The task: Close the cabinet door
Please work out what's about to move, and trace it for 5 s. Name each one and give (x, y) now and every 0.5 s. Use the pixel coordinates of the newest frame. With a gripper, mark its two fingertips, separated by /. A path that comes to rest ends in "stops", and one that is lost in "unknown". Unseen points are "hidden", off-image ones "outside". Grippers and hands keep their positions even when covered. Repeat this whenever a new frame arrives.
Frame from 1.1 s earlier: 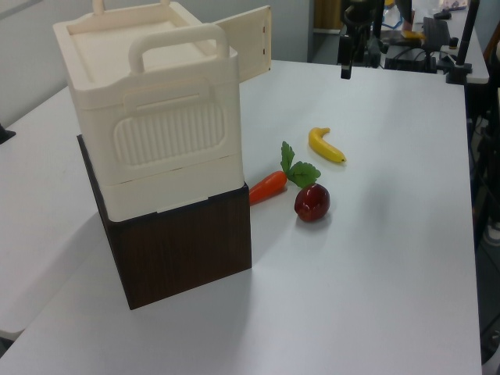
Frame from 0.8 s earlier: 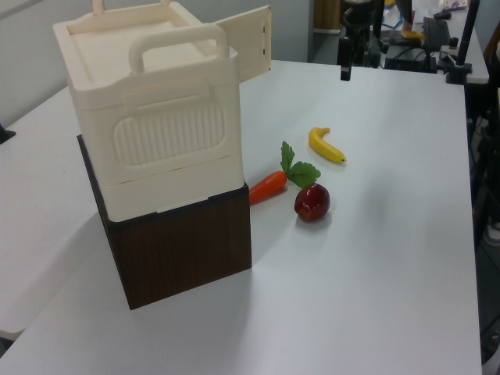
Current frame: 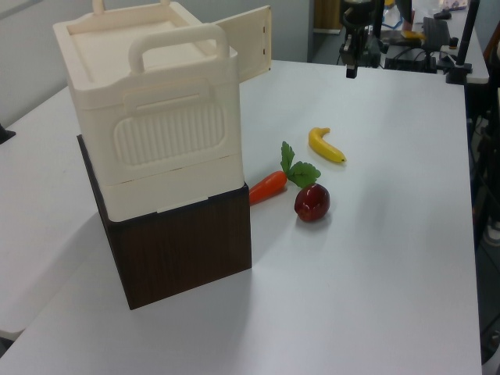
cream cabinet door: (230, 52) (230, 52) (230, 52) (230, 52) (230, 53) (240, 58) (246, 64) (236, 79) (217, 89) (211, 91) (211, 91)
gripper: (351, 78)/(351, 78) (315, 31)/(315, 31) outside outside (246, 10)/(245, 10) (254, 19)/(254, 19) (255, 30)/(254, 30) (247, 47)/(247, 47) (239, 56)/(239, 55) (233, 56)/(233, 56) (221, 68)/(220, 68)

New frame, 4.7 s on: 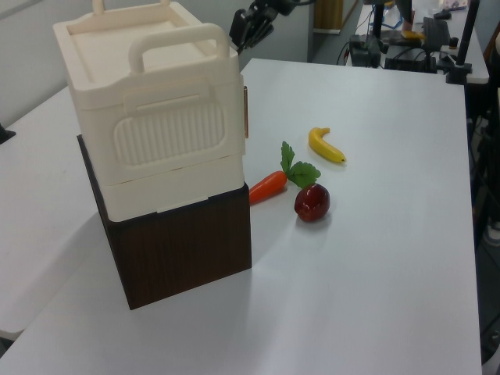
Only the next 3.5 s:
gripper: (224, 62)/(224, 61) (217, 67)/(217, 67) (215, 66)/(215, 66) (228, 75)/(227, 75) (287, 84)/(287, 84) (344, 74)/(344, 74) (351, 67)/(351, 67) (355, 58)/(346, 71)

